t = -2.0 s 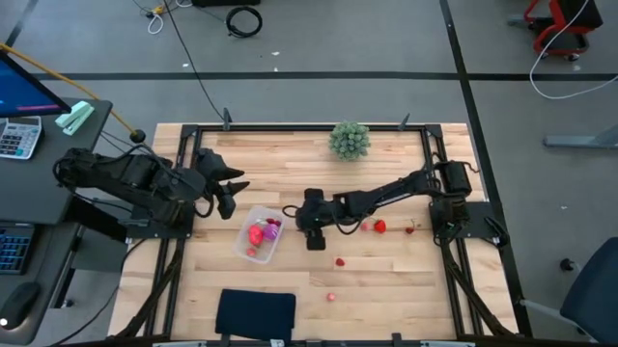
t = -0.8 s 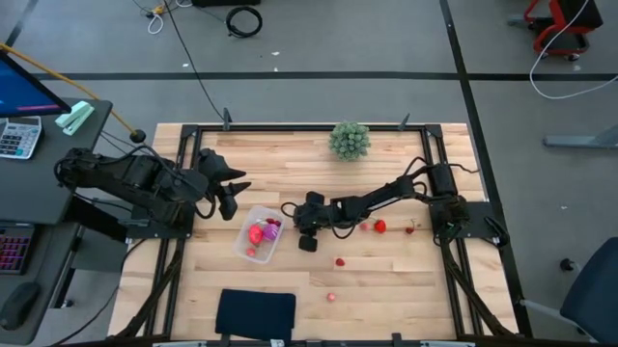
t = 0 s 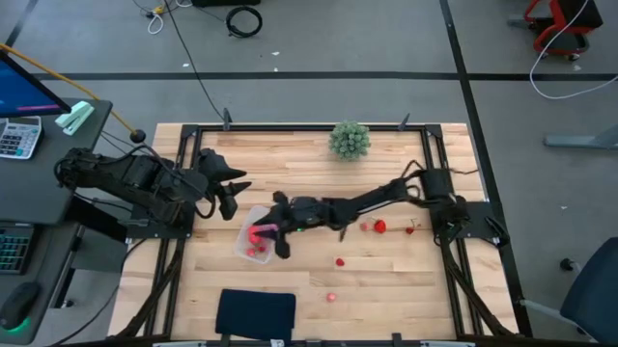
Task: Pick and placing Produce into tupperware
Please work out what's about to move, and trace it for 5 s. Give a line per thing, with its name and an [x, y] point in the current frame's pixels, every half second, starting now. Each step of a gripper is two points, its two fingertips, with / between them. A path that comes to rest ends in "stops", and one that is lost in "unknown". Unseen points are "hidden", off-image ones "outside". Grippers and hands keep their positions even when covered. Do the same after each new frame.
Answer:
robot's left gripper: [247, 173]/[252, 182] [246, 174]/[251, 183] [248, 176]/[253, 185] [255, 182]/[259, 191] [255, 183]/[260, 191] [255, 183]/[260, 191] [255, 182]/[260, 191] [257, 182]/[261, 191] [256, 180]/[261, 189] [255, 181]/[260, 189] [289, 206]/[294, 214]
robot's right gripper: [253, 233]/[253, 225] [279, 242]/[279, 230] [338, 262]/[340, 251] [339, 263]/[342, 254] [335, 256]/[338, 246] [338, 257]/[341, 250] [330, 248]/[332, 242] [288, 233]/[289, 226] [261, 228]/[262, 221] [273, 225]/[273, 213] [355, 228]/[358, 216]

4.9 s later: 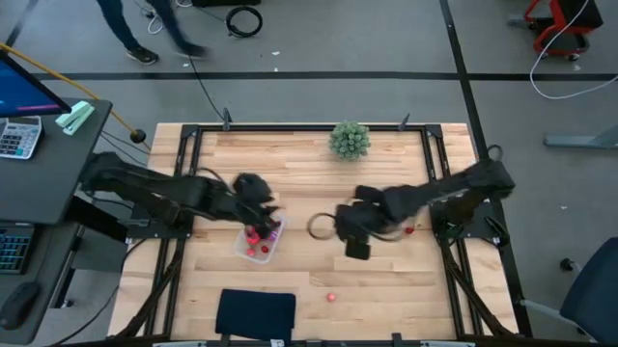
small pink fruit: [331, 297] [331, 297] [331, 297] [331, 297] [331, 297] [330, 293] [322, 283] hidden hidden hidden hidden
robot's left gripper: [274, 199]/[279, 207] [312, 259]/[313, 269] [322, 292]/[318, 303] [329, 289]/[323, 307] [335, 288]/[331, 305] [334, 291]/[332, 301] [323, 283]/[322, 289] [254, 240]/[255, 247] [253, 242]/[256, 253] [280, 235]/[282, 248] [283, 231]/[285, 243]
robot's right gripper: [348, 232]/[350, 219] [376, 227]/[382, 216] [386, 225]/[392, 215] [384, 225]/[391, 216] [384, 225]/[390, 216] [384, 225]/[390, 216] [384, 225]/[390, 216] [384, 225]/[390, 216] [383, 227]/[389, 218] [370, 224]/[376, 216] [362, 232]/[366, 220]

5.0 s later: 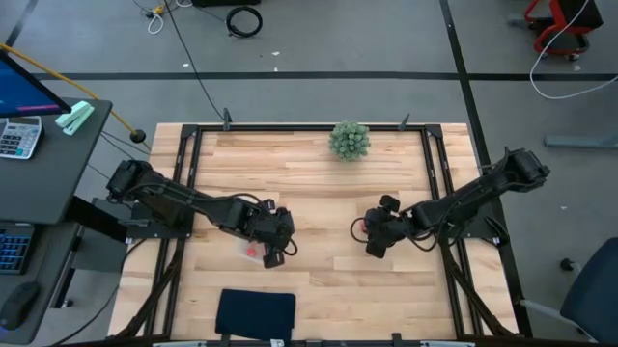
small pink fruit: [364, 227] hidden hidden [332, 224] [290, 231] [279, 229] [276, 225] [274, 221] stops
robot's left gripper: [283, 231]/[285, 243] [284, 231]/[285, 243] [284, 232]/[285, 243] [284, 231]/[286, 242] [266, 188]/[271, 200] [256, 185]/[261, 196] [248, 194]/[254, 205] [247, 203]/[252, 215] stops
robot's right gripper: [362, 232]/[366, 220] [362, 233]/[366, 221] [361, 231]/[365, 224] [330, 228]/[331, 222] [289, 236]/[289, 229] [264, 228]/[265, 218] [293, 228]/[293, 215] [350, 236]/[355, 225] [381, 228]/[389, 222] [385, 226]/[394, 221] [380, 229]/[388, 222]

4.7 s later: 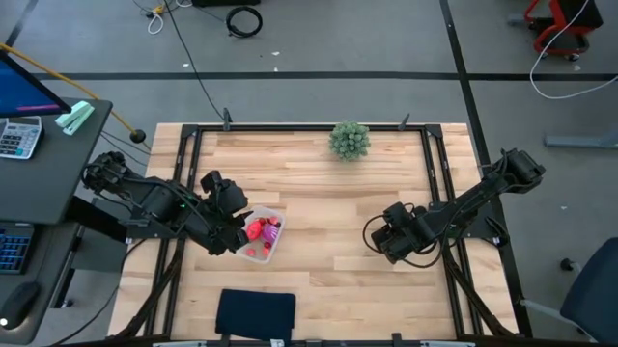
red strawberry: hidden hidden hidden hidden hidden hidden [326, 227] [282, 230] hidden [266, 221] [266, 221]
robot's right gripper: [384, 226]/[393, 221] [378, 234]/[385, 226] [378, 236]/[386, 226] [376, 236]/[384, 227] [379, 233]/[384, 227] [374, 228]/[375, 228] [325, 219]/[325, 219] [263, 224]/[263, 224] [255, 215]/[256, 213] [300, 226]/[301, 219] [372, 229]/[376, 223]

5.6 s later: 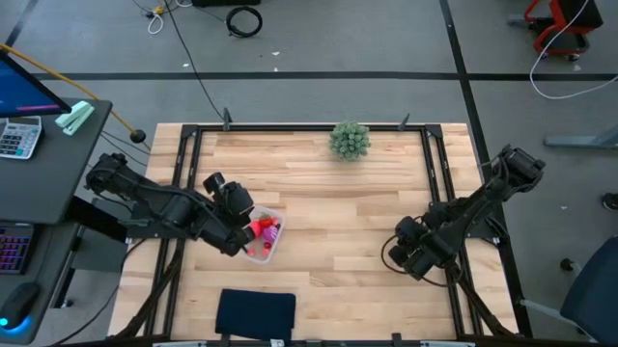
red cherry with stem: hidden hidden hidden hidden [421, 227] [421, 227] [421, 227] [421, 227] [414, 227] [376, 225] [320, 221]
robot's right gripper: [398, 236]/[403, 231] [407, 234]/[415, 227] [406, 231]/[413, 226] [405, 229]/[410, 220] [411, 221]/[417, 212] [415, 220]/[421, 212] [408, 221]/[415, 214] [410, 221]/[415, 217] [410, 219]/[410, 219] [346, 216]/[346, 215] [311, 206]/[311, 206]

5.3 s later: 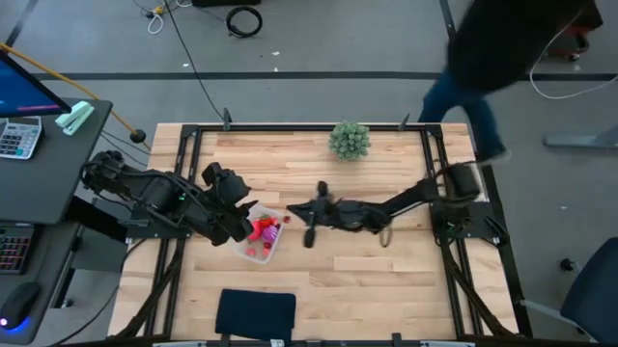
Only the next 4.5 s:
red cherry with stem: [286, 219] [275, 231] [264, 243] [257, 250] stops
robot's left gripper: [251, 190]/[258, 201] [251, 190]/[257, 201] [251, 190]/[257, 201] [231, 178]/[238, 189] [215, 176]/[221, 184] [240, 205]/[241, 216] [226, 198]/[224, 210] [215, 187]/[213, 199] [213, 187]/[210, 198] [226, 205]/[222, 215]
robot's right gripper: [288, 208]/[288, 208] [251, 233]/[251, 232] [262, 228]/[262, 223] [342, 200]/[343, 195] [388, 208]/[390, 204] [379, 214]/[379, 209] [383, 207]/[383, 203] [386, 200]/[386, 196] [391, 195]/[392, 191] [390, 201]/[390, 196]

